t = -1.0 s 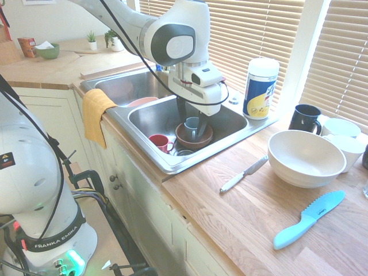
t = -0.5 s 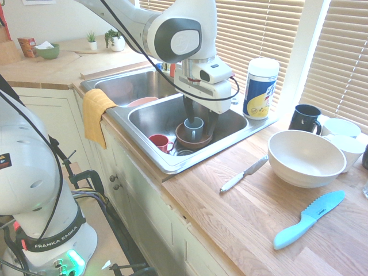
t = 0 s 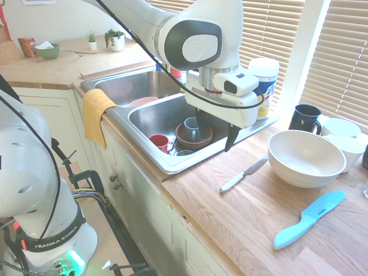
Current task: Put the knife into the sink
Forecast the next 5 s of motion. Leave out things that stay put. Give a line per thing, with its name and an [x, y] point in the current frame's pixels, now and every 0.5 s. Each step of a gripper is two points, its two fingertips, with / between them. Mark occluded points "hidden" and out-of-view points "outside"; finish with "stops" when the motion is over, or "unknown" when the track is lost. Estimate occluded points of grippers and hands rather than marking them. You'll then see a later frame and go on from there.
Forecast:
silver table knife: [244, 174] [244, 174] [244, 174] [244, 174] [244, 174] [244, 174] [241, 165] [234, 139] [228, 114] [214, 102] [204, 115]
gripper: [227, 150]/[206, 138] [239, 176]/[216, 161] [234, 192]/[211, 175] [239, 191]/[217, 174] [244, 187]/[222, 171] [240, 186]/[225, 175] [235, 183]/[230, 179] [237, 174]/[236, 173] [230, 127]/[229, 126] [204, 108]/[203, 108] [193, 125]/[193, 124]

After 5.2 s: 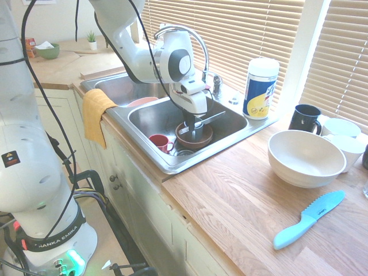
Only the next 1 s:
silver table knife: [202, 122] [203, 132] [204, 141]
gripper: [194, 131]/[193, 131] [199, 141]/[198, 141] [198, 151]/[197, 150]

